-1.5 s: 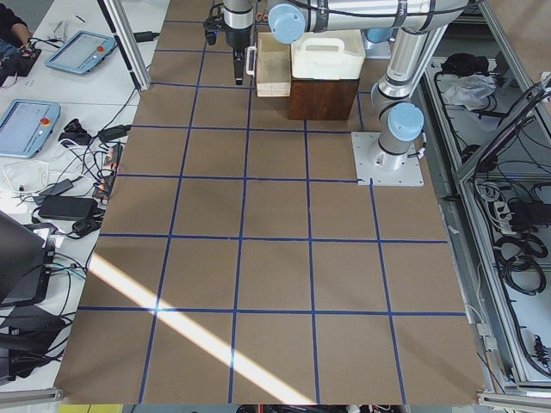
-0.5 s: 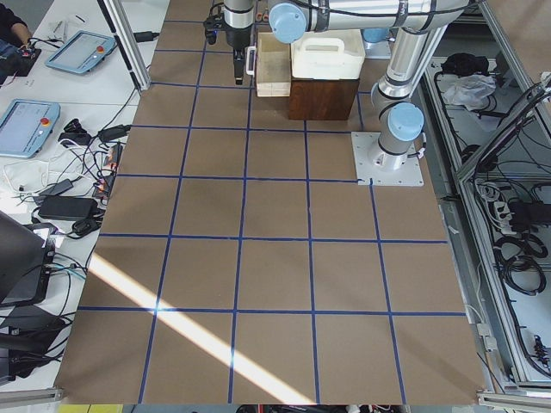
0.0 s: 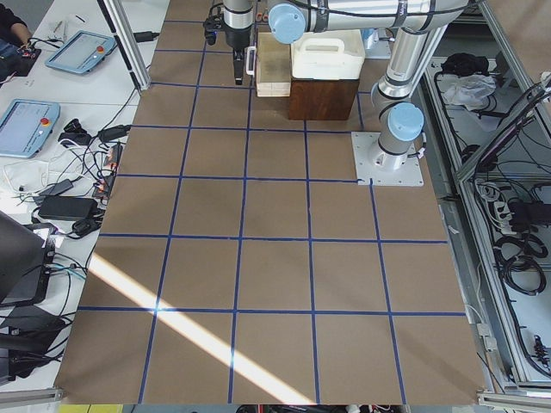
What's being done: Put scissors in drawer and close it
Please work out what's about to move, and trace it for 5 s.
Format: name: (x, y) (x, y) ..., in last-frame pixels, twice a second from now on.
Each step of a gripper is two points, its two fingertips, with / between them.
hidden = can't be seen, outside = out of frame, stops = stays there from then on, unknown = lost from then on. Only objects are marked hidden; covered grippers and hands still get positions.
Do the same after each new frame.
robot's right gripper: outside outside outside (270, 5)/(255, 1) (270, 8)/(256, 5) (270, 9)/(257, 6) (271, 10)/(258, 7) (271, 11)/(260, 8) (269, 9)/(263, 8) (269, 9)/(264, 8) outside

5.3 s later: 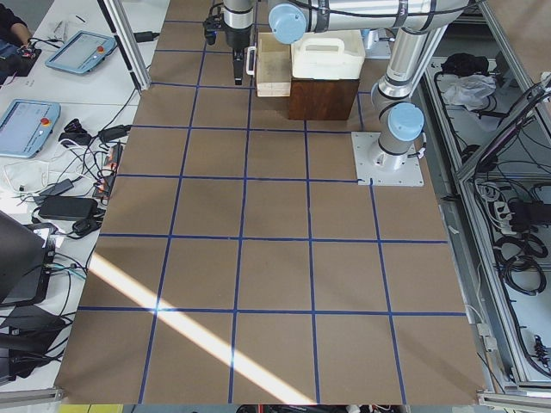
orange-handled scissors: hidden hidden hidden hidden (255, 44) (258, 49) (262, 54) (265, 57) stops
robot's right gripper: outside outside (243, 1)/outside (251, 22)/(245, 20) (259, 40)/(252, 39) (263, 46)/(257, 46) (267, 50)/(260, 50) (269, 55)/(263, 55) (269, 56)/(262, 56) (271, 55)/(264, 55) (274, 57)/(268, 57)

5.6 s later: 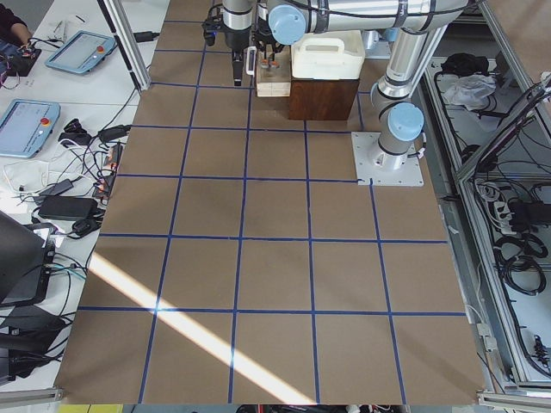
robot's left gripper: (238, 86)/(238, 67) (238, 86)/(238, 67) (238, 86)/(238, 67) (238, 86)/(238, 67) (238, 86)/(238, 67) (238, 86)/(238, 67) (238, 86)/(238, 68) (237, 88)/(237, 69) (234, 92)/(234, 73) (227, 88)/(227, 70) (224, 81)/(223, 64)
robot's right gripper: (273, 60)/(266, 59) (273, 62)/(266, 61) (273, 64)/(266, 64) (273, 65)/(266, 65) (273, 67)/(266, 66) (276, 67)/(262, 65) (278, 61)/(258, 59) (277, 49)/(256, 46) (265, 19)/(244, 15) (263, 3)/outside outside

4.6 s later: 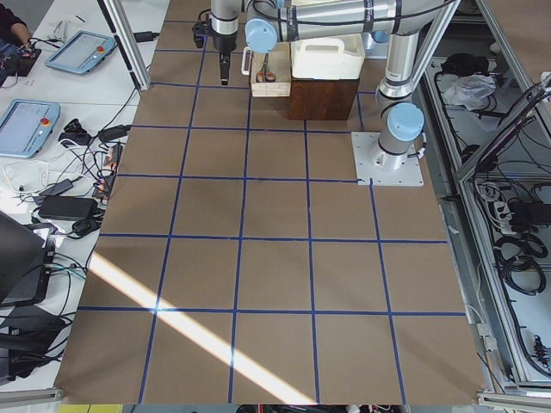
orange-handled scissors: (266, 71) (266, 71) (266, 71) (266, 71) (267, 71) (268, 71) (272, 71) (279, 71) hidden hidden hidden
wooden drawer with white handle: (269, 65) (269, 65) (269, 65) (270, 65) (271, 65) (271, 65) (276, 65) (284, 65) (291, 65) (298, 65) (301, 65)
robot's left gripper: (225, 85)/(225, 67) (224, 81)/(224, 64) (229, 81)/(227, 66) (235, 84)/(232, 70) (241, 85)/(238, 71) (245, 84)/(242, 71) (250, 84)/(247, 72) (258, 83)/(255, 71) (266, 84)/(263, 72) (274, 83)/(271, 72) (279, 83)/(276, 72)
robot's right gripper: (261, 2)/outside outside outside outside outside stops

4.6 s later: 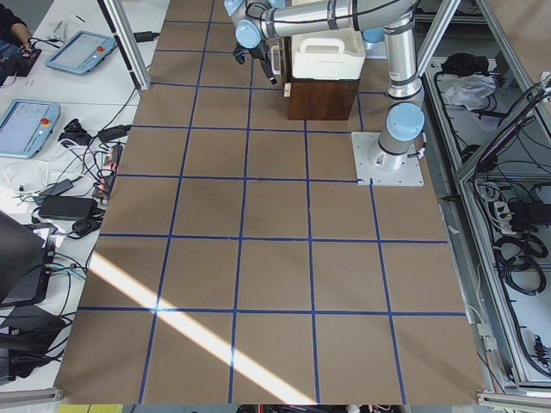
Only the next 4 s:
robot's left gripper: (275, 83)/(272, 72) (279, 83)/(276, 73) (280, 83)/(277, 73) (281, 82)/(278, 72) (266, 80)/(264, 69) (236, 81)/(235, 65) (222, 83)/(223, 65) (230, 76)/(230, 58) (242, 78)/(242, 60)

